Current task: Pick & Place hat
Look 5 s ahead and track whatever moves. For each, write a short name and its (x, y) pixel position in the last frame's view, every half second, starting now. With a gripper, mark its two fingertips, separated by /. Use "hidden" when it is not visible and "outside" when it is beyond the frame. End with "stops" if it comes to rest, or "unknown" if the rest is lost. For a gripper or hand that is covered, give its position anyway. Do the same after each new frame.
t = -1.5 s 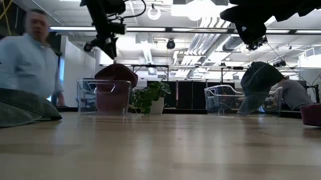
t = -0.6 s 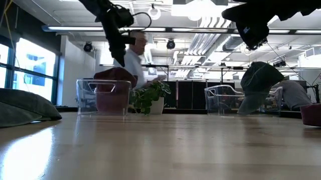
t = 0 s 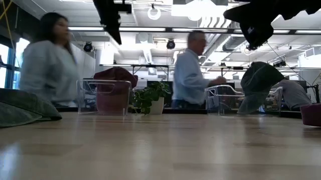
green baseball cap: (15, 109) (15, 109) (15, 109) (21, 109) (52, 112) (64, 112) (69, 113) (71, 105) (70, 92) (68, 91) (66, 100)
robot's left gripper: (120, 44)/(120, 44) (114, 21)/(114, 21) (27, 46)/(26, 46) (21, 96)/(21, 97) (80, 45)/(80, 45) (51, 45)/(51, 45) (27, 118)/(27, 118) (29, 119)/(29, 119) (9, 92)/(8, 92) (8, 98)/(7, 98) outside
robot's right gripper: outside/(225, 14) outside/(232, 14) (233, 1)/(229, 16) (232, 1)/(228, 17) (234, 1)/(229, 16) (157, 58)/(160, 76) (118, 104)/(131, 118) (97, 58)/(98, 78) (100, 22)/(99, 27) (105, 33)/(104, 48) (114, 79)/(119, 88)

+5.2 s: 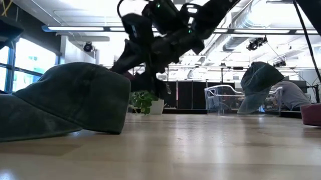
green baseball cap: (65, 104) (61, 102) (93, 70) (139, 52) (181, 62) (220, 46) (229, 55) (233, 72) (240, 79) (241, 83) (241, 84)
robot's left gripper: outside outside outside (12, 85)/(11, 85) (12, 80)/(11, 80) (18, 76)/(18, 76) (45, 55)/(45, 55) (69, 71)/(69, 71) (74, 80)/(74, 80) (58, 72)/(58, 72) (55, 65)/(55, 65)
robot's right gripper: (110, 76)/(117, 91) (94, 70)/(99, 86) (94, 12)/(94, 18) outside (176, 5)/(176, 7) (217, 19)/(218, 20) (227, 27)/(227, 28) (227, 45)/(228, 45) (239, 52)/(240, 52) (241, 61)/(243, 61) (229, 57)/(237, 58)

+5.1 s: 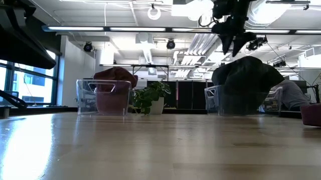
green baseball cap: (241, 84) (241, 84) (243, 86) (244, 87) stops
maroon baseball cap: (318, 115) (318, 115) (318, 115) (318, 115) (318, 115) (318, 115) (318, 115) (315, 115) (307, 114) (298, 114) (302, 114)
robot's left gripper: (55, 65)/(55, 65) (59, 61)/(58, 61) (58, 62)/(58, 62) (56, 64)/(56, 64) (55, 65)/(55, 65) (56, 64)/(56, 64) (58, 60)/(57, 60) (64, 28)/(64, 28) (151, 36)/(151, 36) (174, 35)/(174, 35) (175, 37)/(175, 37)
robot's right gripper: (225, 55)/(234, 57) (200, 61)/(205, 64) (221, 78)/(222, 77) (235, 68)/(235, 68) (247, 71)/(247, 71) (254, 65)/(254, 65) (277, 60)/(277, 60) outside (258, 46)/(257, 46) (271, 86)/(269, 92) (288, 118)/(283, 120)

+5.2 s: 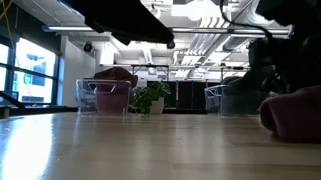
maroon baseball cap: (306, 114) (267, 87) (264, 88) (264, 88) (267, 87) (262, 84) (236, 77) (186, 72) (157, 60) (130, 67) (115, 48)
robot's left gripper: (174, 40)/(174, 40) (176, 13)/(176, 13) (190, 60)/(201, 52) (205, 54)/(216, 46) (227, 68)/(238, 64) (237, 71)/(238, 70) (224, 29)/(224, 29) (177, 13)/(177, 13) outside outside (124, 17)/(123, 17)
robot's right gripper: (288, 119)/(287, 119) (224, 51)/(224, 51) (220, 45)/(220, 46) (223, 43)/(223, 43) (224, 40)/(224, 40) (225, 38)/(225, 38) outside/(254, 0) outside/(288, 52) (255, 70)/(236, 39) (257, 14)/(236, 7) (257, 16)/(234, 15)

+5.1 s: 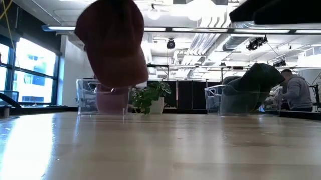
maroon baseball cap: (113, 42) (110, 50) (110, 66) (110, 78) (110, 86) (110, 90) stops
robot's left gripper: (124, 18)/(124, 18) (116, 28)/(116, 29) (119, 40)/(119, 40) (117, 67)/(117, 67) (119, 70)/(114, 74) (120, 62)/(116, 67) (107, 50)/(110, 49) (104, 54)/(104, 53) (93, 30)/(93, 30) (94, 34)/(94, 34) (94, 42)/(94, 42)
robot's right gripper: (254, 20)/(232, 18) (245, 36)/(225, 33) (247, 47)/(227, 42) (250, 53)/(229, 47) (227, 64)/(214, 57) (212, 75)/(204, 67) (219, 76)/(209, 70) outside/(216, 4) (234, 0)/(234, 0) (252, 13)/(252, 13) (249, 39)/(249, 40)

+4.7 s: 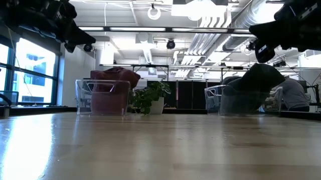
robot's left gripper: (95, 40)/(95, 40) (91, 42)/(91, 42) (86, 34)/(86, 34) (88, 48)/(88, 48) (86, 54)/(86, 54) (86, 57)/(86, 57) (86, 57)/(86, 57) (86, 56)/(86, 56) (85, 49)/(85, 49) (85, 50)/(85, 50) (78, 44)/(78, 44)
robot's right gripper: (250, 28)/(250, 28) (251, 39)/(251, 39) (252, 37)/(252, 37) (251, 36)/(251, 36) (252, 37)/(251, 37) (249, 47)/(249, 47) (256, 42)/(256, 42) stops

